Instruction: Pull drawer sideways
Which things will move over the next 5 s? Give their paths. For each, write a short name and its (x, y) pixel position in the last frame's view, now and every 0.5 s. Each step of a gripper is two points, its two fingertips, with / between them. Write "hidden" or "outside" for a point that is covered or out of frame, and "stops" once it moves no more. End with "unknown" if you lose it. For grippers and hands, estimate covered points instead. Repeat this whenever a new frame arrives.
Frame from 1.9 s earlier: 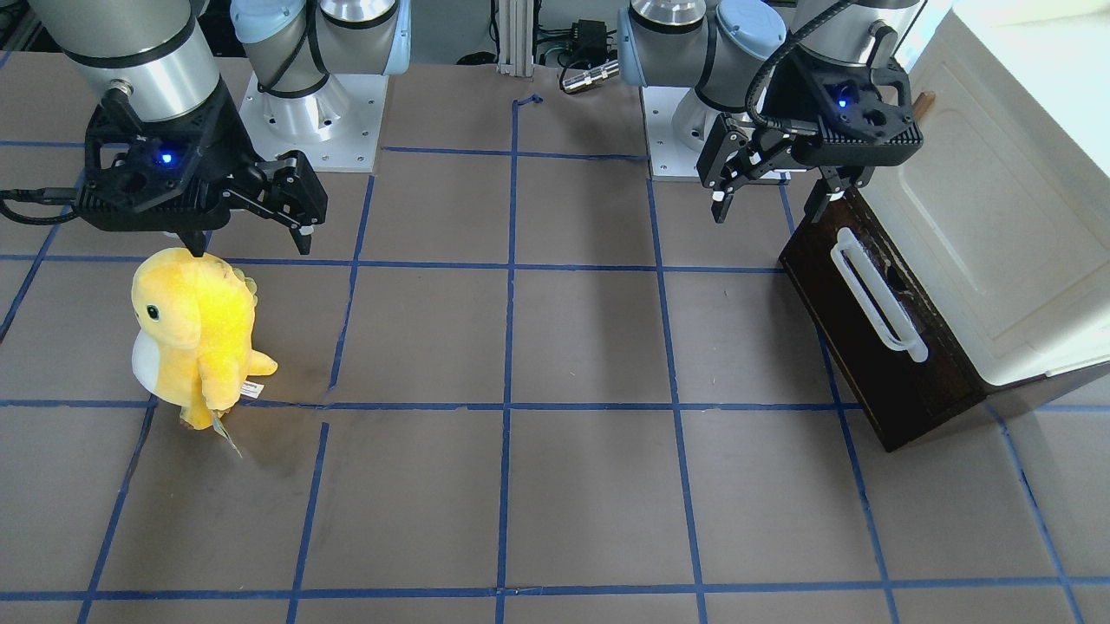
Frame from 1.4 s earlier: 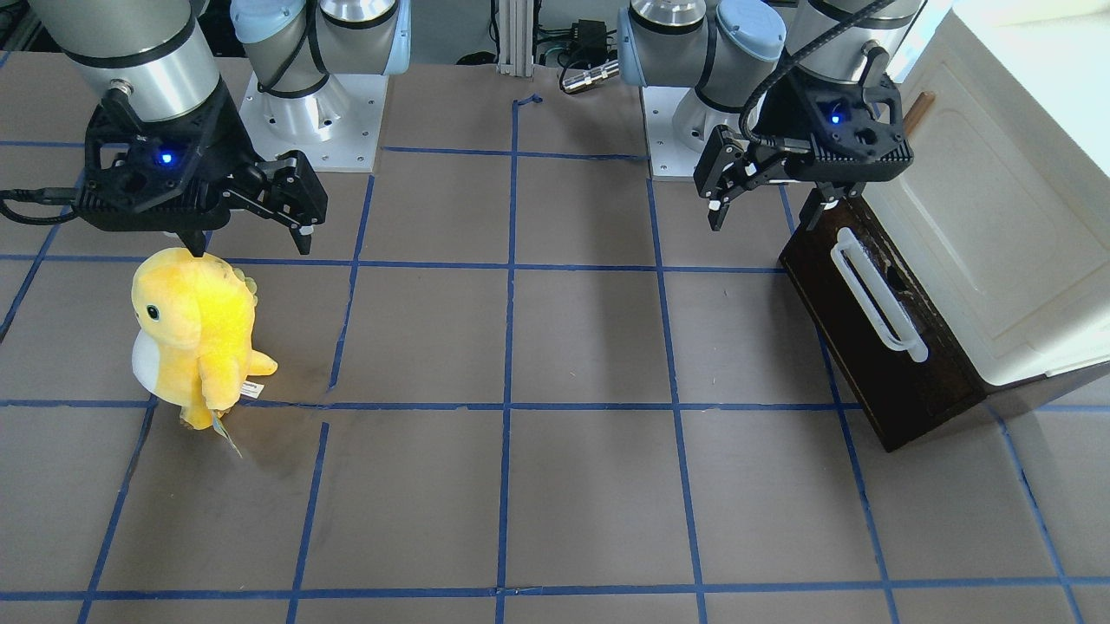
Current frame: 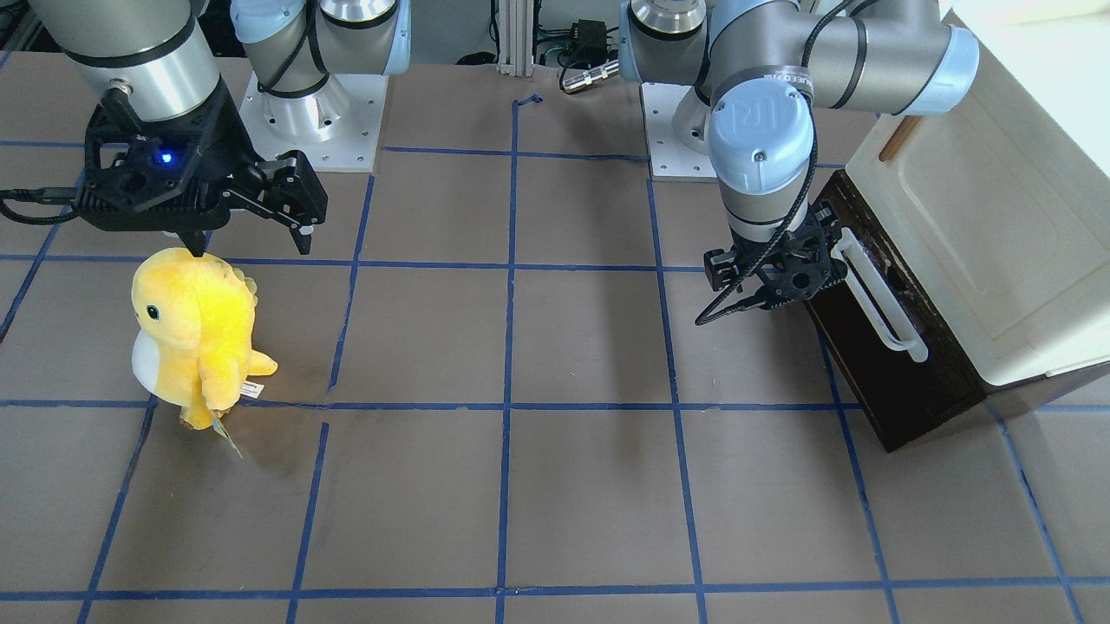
robot's left gripper: (804, 261)/(738, 291) (845, 253)/(782, 285) (875, 265)/(815, 296) (878, 287)/(819, 317) (891, 291)/(835, 319) (894, 294)/(840, 320) (897, 295)/(851, 318) (894, 297)/(854, 317) (892, 298)/(857, 315) stops

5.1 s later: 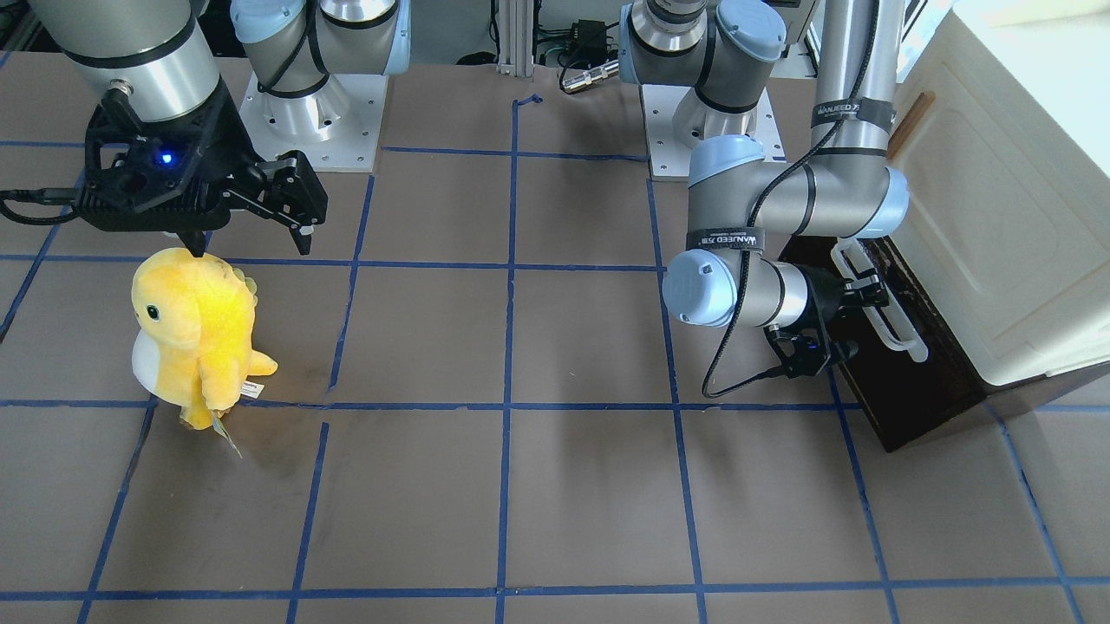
dark wooden drawer with white handle: (940, 298) (940, 298) (938, 299) (937, 300) (931, 301) (916, 304) (898, 307) (879, 310) (874, 311) stops
robot's left gripper: (884, 303)/(865, 312) (881, 304)/(868, 311) (879, 307)/(866, 313) (877, 308)/(864, 315) (869, 311)/(856, 317) (850, 318)/(837, 324) (830, 321)/(817, 327) (815, 323)/(802, 329) (809, 325)/(796, 331) (808, 323)/(793, 329) (825, 308)/(769, 333)

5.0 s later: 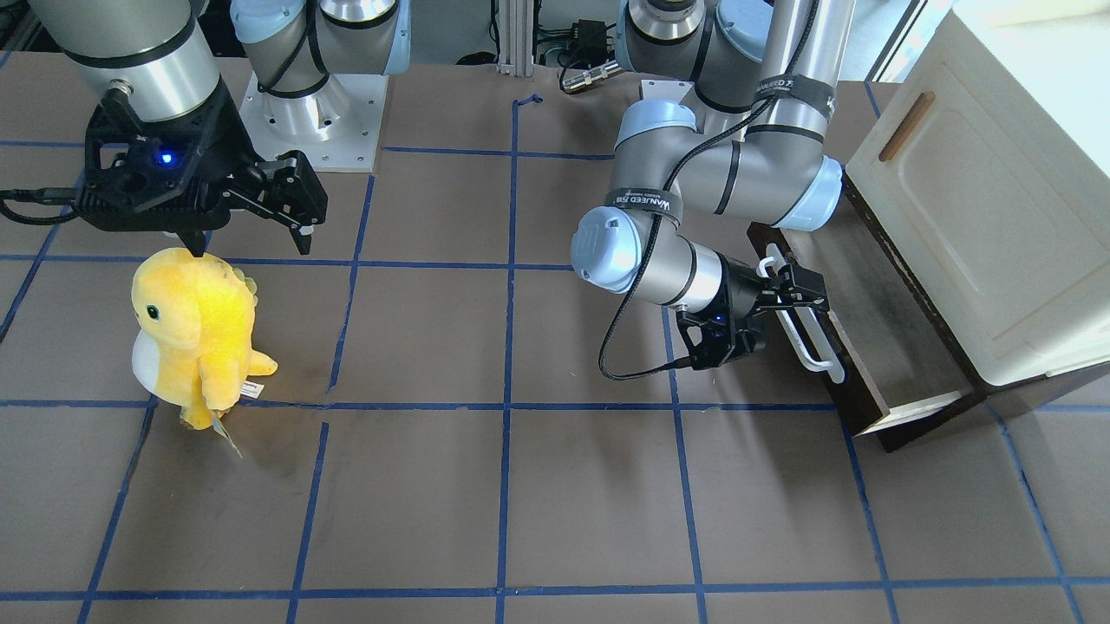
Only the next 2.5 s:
robot's left gripper: (825, 308)/(770, 333) (794, 303)/(723, 328) (758, 258)/(678, 272) (749, 225)/(667, 227) (772, 207)/(693, 209) (799, 192)/(717, 198)

